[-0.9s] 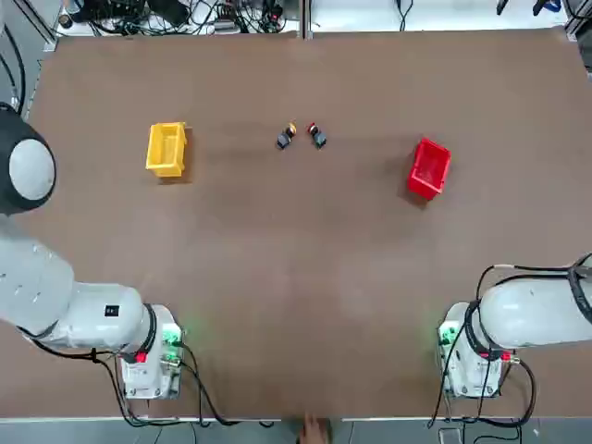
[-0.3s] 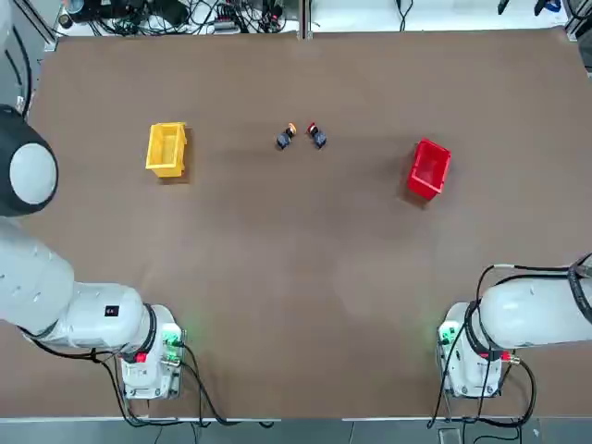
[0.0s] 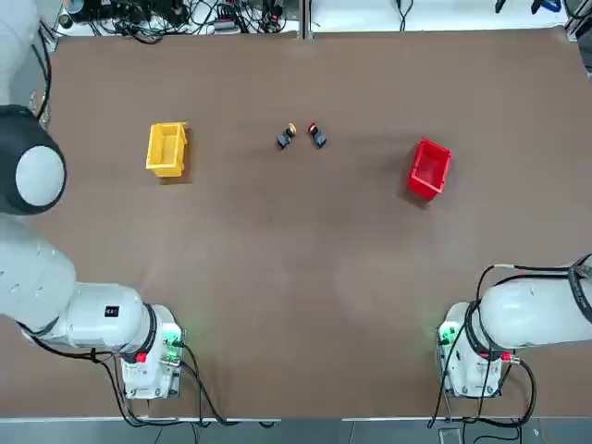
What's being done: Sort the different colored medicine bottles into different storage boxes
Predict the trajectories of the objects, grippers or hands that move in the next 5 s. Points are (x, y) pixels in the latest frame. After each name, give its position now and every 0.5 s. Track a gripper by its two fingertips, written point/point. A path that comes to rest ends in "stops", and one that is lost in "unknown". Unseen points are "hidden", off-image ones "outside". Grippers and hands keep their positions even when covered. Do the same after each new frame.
small dark bottle with yellow cap: (286, 136) (286, 136) (286, 136) (286, 136) (286, 136) (286, 136) (286, 133) (276, 114) (235, 110) (176, 118) (171, 139)
left gripper: (149, 18)/(176, 25) (218, 60)/(244, 70) (257, 92)/(280, 102) (265, 107)/(284, 116) (273, 123)/(287, 131) (280, 139)/(290, 145) (280, 135)/(290, 141) (269, 117)/(281, 121) (229, 113)/(240, 116) (170, 120)/(181, 122) (164, 139)/(176, 141)
right gripper: (497, 13)/(534, 14) (462, 31)/(494, 31) (449, 42)/(479, 41) (443, 44)/(473, 43) (438, 47)/(467, 46) (432, 50)/(462, 48) (423, 53)/(452, 49) (380, 77)/(403, 70) (340, 104)/(359, 97) (309, 130)/(325, 126) (311, 137)/(323, 132)

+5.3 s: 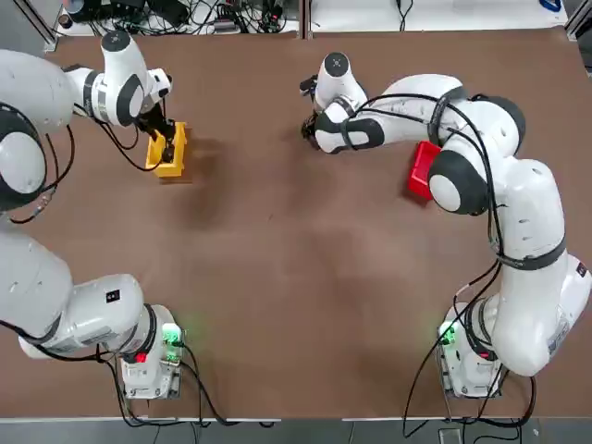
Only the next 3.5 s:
small dark bottle with red cap: hidden hidden hidden hidden (446, 144) (442, 152) (436, 164) (430, 176)
left gripper: (160, 151)/(173, 153) (139, 101)/(165, 109) (118, 52)/(150, 55) (109, 35)/(140, 39) (99, 19)/(131, 22) (95, 12)/(127, 15) stops
right gripper: (312, 142)/(322, 136) (314, 139)/(324, 133) (337, 113)/(347, 108) (380, 127)/(390, 123) (424, 141)/(434, 138) (450, 123)/(465, 119) (465, 82)/(487, 76) (479, 42)/(510, 33)

